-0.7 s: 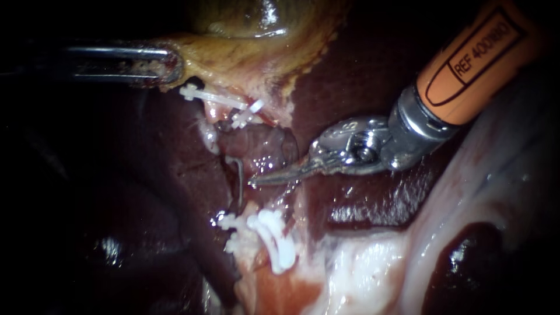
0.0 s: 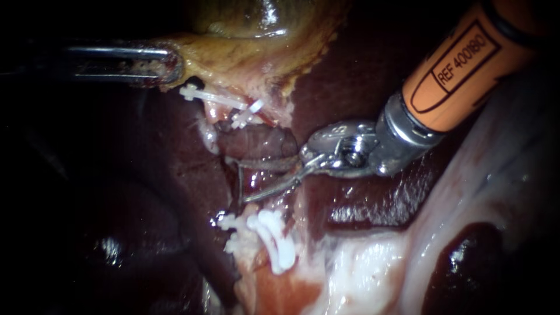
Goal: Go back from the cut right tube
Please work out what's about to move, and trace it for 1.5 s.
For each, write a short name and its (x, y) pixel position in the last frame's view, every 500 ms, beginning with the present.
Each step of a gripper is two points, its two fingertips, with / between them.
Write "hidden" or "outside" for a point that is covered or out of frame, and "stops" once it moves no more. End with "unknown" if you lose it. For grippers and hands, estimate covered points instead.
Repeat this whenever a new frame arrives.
yellow-green gallbladder: (258, 42) (256, 42) (263, 46) (270, 51)
left gripper: (182, 60)/(178, 77) (181, 58)/(178, 75) (199, 70)/(196, 87) (217, 82)/(214, 98)
right gripper: (238, 163)/(243, 200) (296, 147)/(303, 193) (333, 147)/(337, 195) (371, 147)/(371, 196)

